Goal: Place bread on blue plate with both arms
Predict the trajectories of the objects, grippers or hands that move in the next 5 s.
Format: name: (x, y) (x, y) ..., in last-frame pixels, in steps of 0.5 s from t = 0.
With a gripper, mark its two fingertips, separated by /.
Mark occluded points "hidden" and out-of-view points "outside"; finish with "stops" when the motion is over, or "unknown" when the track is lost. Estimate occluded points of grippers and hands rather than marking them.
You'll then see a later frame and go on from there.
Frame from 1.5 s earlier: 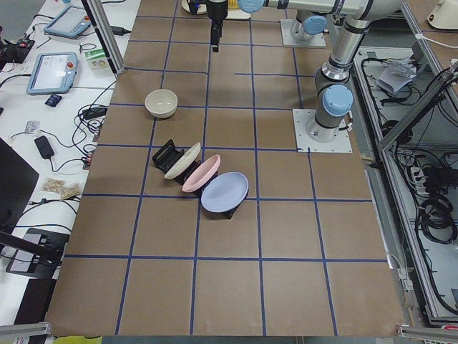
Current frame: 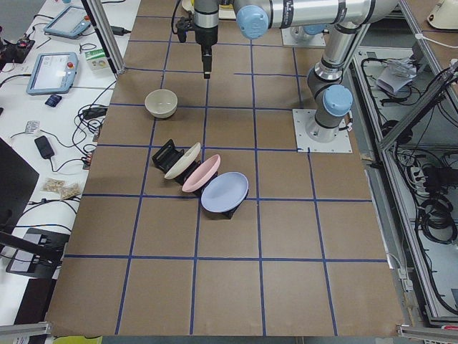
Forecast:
blue plate: (225, 192) (225, 192) (225, 192) (225, 192) (225, 192) (225, 192) (224, 192) (223, 191) (224, 185) (231, 164) (239, 142)
left gripper: (207, 79)/(207, 75) (214, 117)/(215, 113) (221, 155)/(223, 151) (228, 194)/(231, 189) (229, 203)/(231, 199) (229, 210)/(231, 206) (228, 212)/(230, 209) (225, 208)/(227, 206) (225, 200)/(227, 198) (230, 181)/(233, 179) (236, 162)/(238, 160)

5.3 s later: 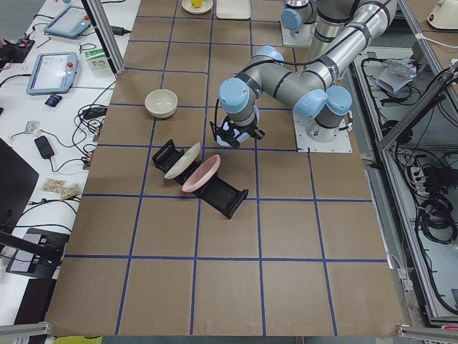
blue plate: (238, 127) (228, 98) (219, 70) (214, 66) (212, 69) stops
yellow ridged bread: hidden hidden hidden hidden (210, 3) (211, 13) (213, 31) (213, 45) (213, 59) (213, 66) (214, 68)
left gripper: (235, 148)/(238, 145) (231, 117)/(233, 115) (226, 87)/(229, 85) (223, 81)/(225, 79) (220, 83)/(222, 81) (217, 85)/(219, 82) (214, 86)/(216, 82) (214, 74)/(215, 70) (214, 61)/(214, 58) (214, 57)/(214, 54) (213, 57)/(213, 54)
right gripper: outside outside outside outside (213, 5)/(213, 1) (213, 15)/(213, 10) (215, 32)/(215, 27) (215, 47)/(215, 42) (215, 61)/(215, 56) (215, 66)/(215, 61) (214, 67)/(214, 61)

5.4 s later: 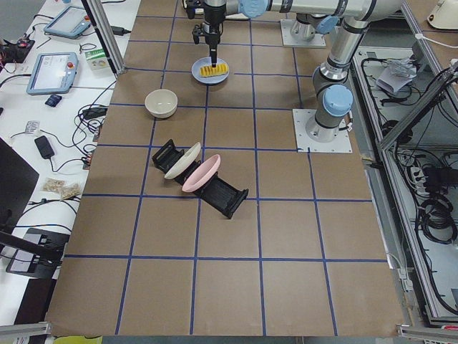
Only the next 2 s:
right gripper: (214, 67)/(214, 62) (213, 40)/(213, 35) outside outside outside

